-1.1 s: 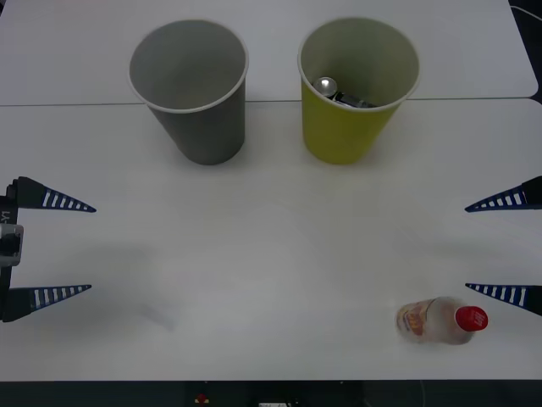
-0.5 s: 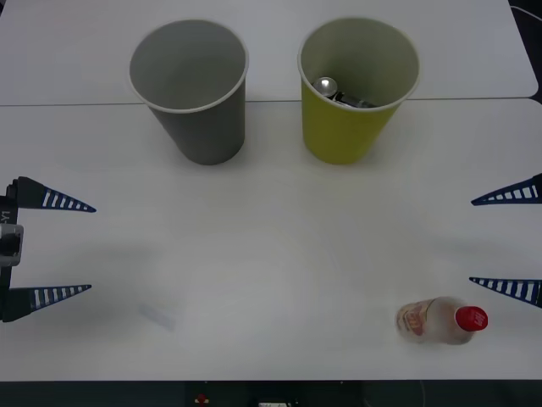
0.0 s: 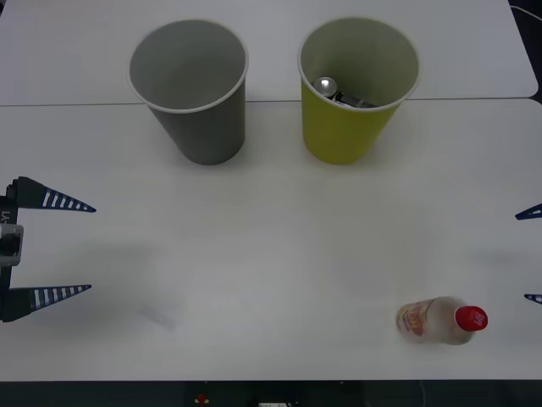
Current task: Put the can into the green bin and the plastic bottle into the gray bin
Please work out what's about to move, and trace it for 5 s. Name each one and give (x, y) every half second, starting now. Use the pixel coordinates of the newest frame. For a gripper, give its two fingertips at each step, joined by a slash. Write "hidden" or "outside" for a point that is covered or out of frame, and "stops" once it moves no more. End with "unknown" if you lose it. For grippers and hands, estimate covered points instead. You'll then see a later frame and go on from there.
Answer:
plastic bottle with red cap: (439, 321) (439, 321) (439, 321) (439, 321) (439, 321) (439, 317) (438, 309) (432, 297) (424, 270) (408, 234) (385, 194)
robot's right gripper: (530, 292)/(521, 218) outside (539, 345)/(526, 272) (498, 351)/(492, 283) (447, 348)/(444, 285) (429, 343)/(428, 284) (428, 318)/(428, 304) (425, 307)/(424, 296) (414, 279)/(414, 268) (397, 243)/(399, 233) (371, 205)/(374, 196)

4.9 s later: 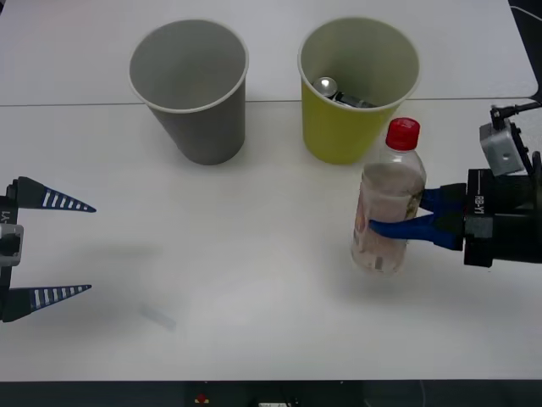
plastic bottle with red cap: (389, 200) (355, 149) (298, 70) (234, 19) (202, 13) (173, 11) (183, 58) (193, 92) stops
robot's right gripper: (374, 211)/(378, 202) (341, 161)/(347, 154) (282, 82)/(289, 74) (219, 18)/(228, 12) outside (155, 9)/(168, 2) (135, 20)/outside (161, 16)/outside (231, 54)/(268, 9) (306, 128)/(337, 72) (369, 191)/(387, 126)

